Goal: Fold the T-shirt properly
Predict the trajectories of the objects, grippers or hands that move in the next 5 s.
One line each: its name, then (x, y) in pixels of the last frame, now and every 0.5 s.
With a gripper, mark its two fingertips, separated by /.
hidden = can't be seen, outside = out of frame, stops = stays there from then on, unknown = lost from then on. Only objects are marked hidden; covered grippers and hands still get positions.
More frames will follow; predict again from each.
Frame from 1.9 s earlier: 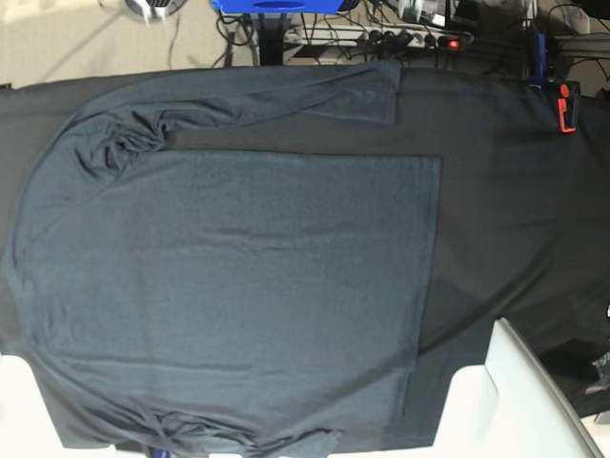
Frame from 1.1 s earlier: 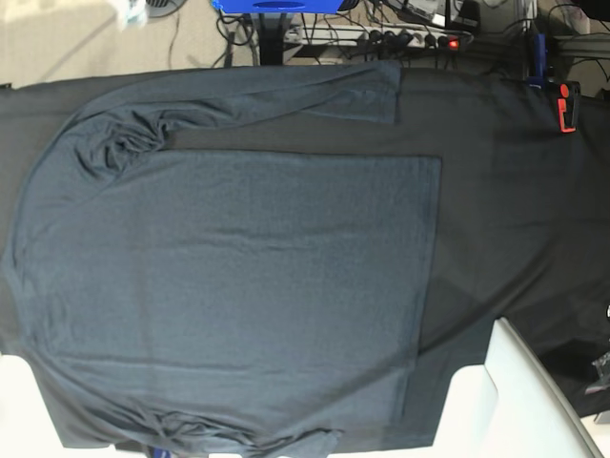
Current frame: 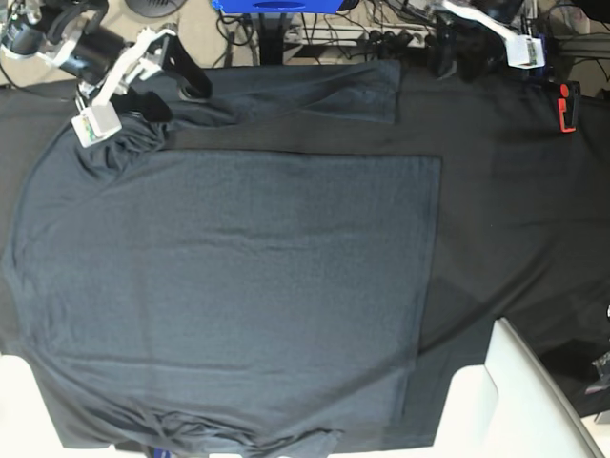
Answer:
dark blue-gray long-sleeved T-shirt: (217, 268) (217, 268) (217, 268) (217, 268) (216, 269) (213, 281) stops
robot's left gripper: (472, 80)/(444, 78) (448, 88)/(417, 91) (408, 87)/(382, 88) (394, 99)/(378, 101) (363, 137)/(362, 137) (356, 208)/(355, 208) (347, 215)/(346, 214) (316, 213)/(314, 212) (255, 264)/(253, 264) (160, 266)/(158, 266) (154, 311)/(152, 310)
robot's right gripper: (202, 103)/(169, 122) (203, 105)/(169, 125) (201, 98)/(169, 116) (201, 98)/(169, 116) (134, 126)/(101, 136) (103, 120)/(80, 112) (82, 130)/(69, 121) (79, 134)/(66, 125) (70, 131)/(70, 130) (47, 129)/(47, 129) (45, 133)/(41, 130)

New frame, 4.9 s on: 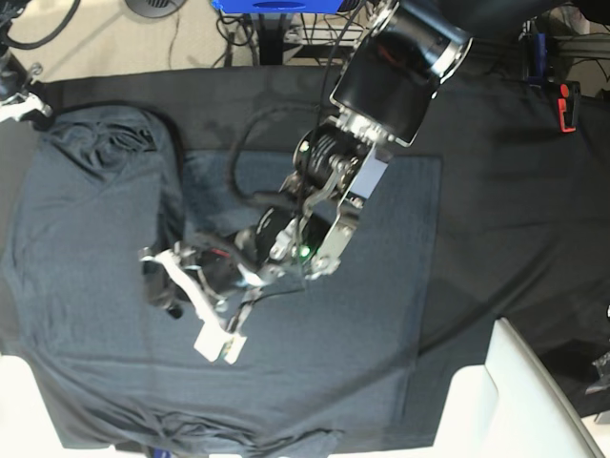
robot's left gripper: (156, 302)/(155, 302) (150, 353)/(148, 353) (125, 375)/(123, 374) (129, 405)/(128, 405) (136, 409)/(135, 408) (182, 415)/(180, 415) (234, 416)/(232, 416) (281, 394)/(279, 395) (312, 384)/(311, 384) (324, 346)/(322, 346) (341, 328)/(340, 328)
robot's right gripper: (43, 132)/(43, 131) (53, 135)/(42, 125) (68, 119)/(57, 109) (40, 153)/(28, 137) (34, 170)/(23, 145) (38, 168)/(27, 142) stops

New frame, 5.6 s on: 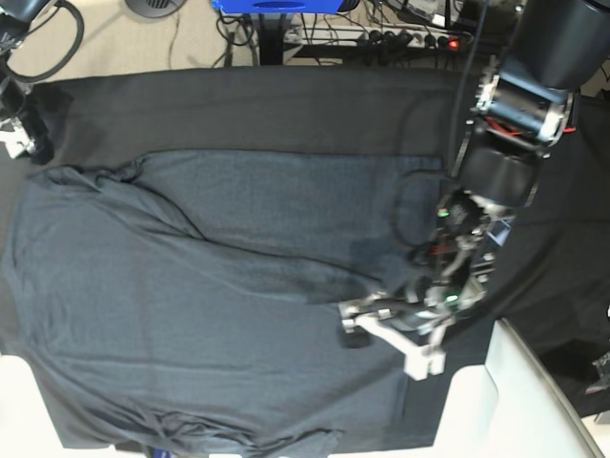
dark blue-gray long-sleeved T-shirt: (217, 291) (217, 291) (217, 291) (217, 291) (217, 291) (217, 291) (217, 292) (214, 290) (222, 269) (226, 252) (228, 246)
robot's left gripper: (396, 333)/(347, 344) (445, 226)/(423, 230) (455, 155)/(435, 162) (452, 140)/(415, 155) (449, 136)/(413, 154) (457, 164)/(425, 186) (426, 176)/(392, 195) (404, 184)/(403, 184) (432, 143)/(431, 144) (442, 140)/(441, 140) (441, 109)/(441, 109)
robot's right gripper: (40, 161)/(29, 136) (46, 164)/(32, 143) (24, 208)/(18, 183) (38, 217)/(30, 192) (44, 194)/(44, 193) (44, 193)/(44, 192) (43, 190)/(43, 189) (39, 187)/(39, 187) (32, 165)/(32, 165) (23, 140)/(23, 139) (30, 127)/(30, 126)

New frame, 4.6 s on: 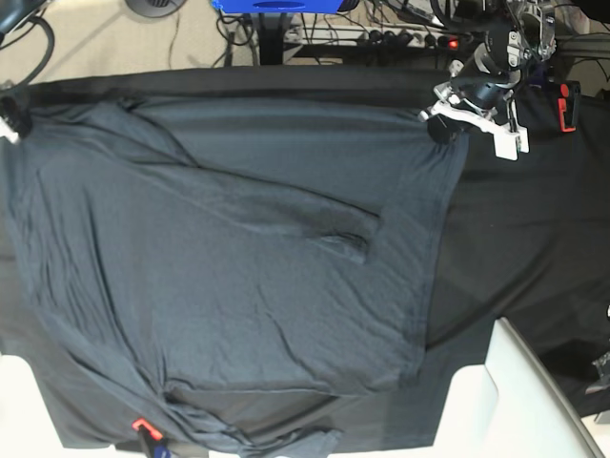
dark blue-gray long-sleeved T-shirt: (227, 249) (228, 245) (230, 241) (231, 238) (231, 238) (231, 238) (231, 238) (234, 252) (233, 261) (231, 267) (231, 271)
robot's left gripper: (442, 139)/(441, 140) (440, 103)/(439, 103) (441, 122)/(441, 123) (441, 122)/(440, 123) (442, 123)/(442, 123) (443, 123)/(442, 123) (435, 129)/(435, 130) (429, 152)/(428, 152) (433, 173)/(433, 173) (432, 193)/(432, 194) (423, 202)/(423, 202)
robot's right gripper: (21, 138)/(21, 137) (30, 125)/(30, 125) (44, 132)/(43, 131) (41, 123)/(29, 100) (62, 115)/(47, 94) (76, 107)/(73, 104) (65, 124)/(64, 123) (61, 156)/(60, 155) (68, 166)/(68, 165) (56, 177)/(56, 176) (55, 187)/(55, 186)

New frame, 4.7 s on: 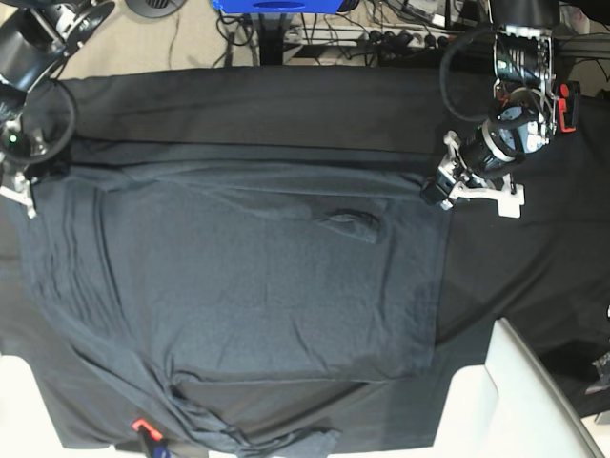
robot's left gripper: (433, 201)/(433, 202) (425, 206)/(425, 206) (427, 210)/(427, 210) (427, 221)/(427, 222) (429, 228)/(429, 229) (435, 221)/(423, 244) (498, 223)/(481, 260) (502, 133)/(466, 147) (503, 132)/(468, 147) (492, 150)/(462, 171) (454, 186)/(427, 209)
robot's right gripper: (56, 180)/(56, 179) (56, 193)/(55, 191) (57, 202)/(57, 200) (64, 214)/(64, 213) (62, 213)/(61, 211) (66, 235)/(60, 202) (26, 237)/(18, 209) (32, 165)/(31, 138) (28, 195)/(27, 169) (38, 175)/(38, 174) (38, 178)/(38, 177)

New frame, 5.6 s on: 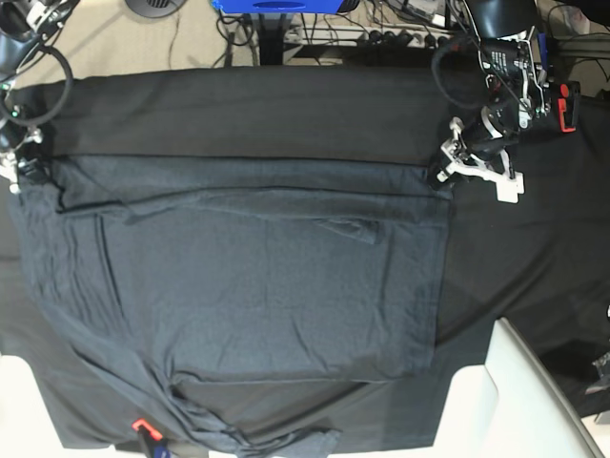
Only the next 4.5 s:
dark blue-gray long-sleeved T-shirt: (232, 278) (233, 272) (235, 265) (239, 252) (244, 236) (248, 220) (250, 214) stops
robot's left gripper: (439, 189)/(439, 189) (444, 188)/(443, 189) (459, 159)/(458, 159) (462, 151)/(461, 152) (477, 134)/(476, 134) (494, 119)/(493, 119) (493, 111)/(492, 112) (504, 98)/(478, 110) (600, 139)/(567, 162) (553, 211)/(506, 216)
robot's right gripper: (39, 182)/(39, 181) (25, 189)/(25, 188) (19, 174)/(19, 174) (20, 144)/(20, 143) (24, 119)/(24, 118) (27, 105)/(27, 105) (28, 102)/(28, 101) (35, 113)/(32, 84) outside (66, 260)/(40, 248)

